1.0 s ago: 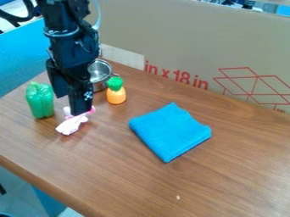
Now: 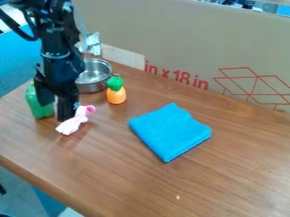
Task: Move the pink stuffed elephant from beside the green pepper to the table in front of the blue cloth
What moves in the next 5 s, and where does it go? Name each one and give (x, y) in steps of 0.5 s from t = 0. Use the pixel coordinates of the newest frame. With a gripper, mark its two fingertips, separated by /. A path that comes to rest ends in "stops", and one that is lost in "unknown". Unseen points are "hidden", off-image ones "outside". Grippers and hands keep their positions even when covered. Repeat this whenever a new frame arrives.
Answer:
pink stuffed elephant: (75, 120) (75, 120) (75, 120) (82, 123) (113, 154) (144, 185) (176, 215) (172, 201) (169, 193) (168, 194) (167, 196)
black robot gripper: (46, 104)/(65, 120) (49, 117)/(67, 131) (60, 121)/(74, 132) (60, 123)/(68, 130) outside outside outside outside (134, 186)/(142, 197) (90, 149)/(102, 163) (45, 112)/(62, 129)

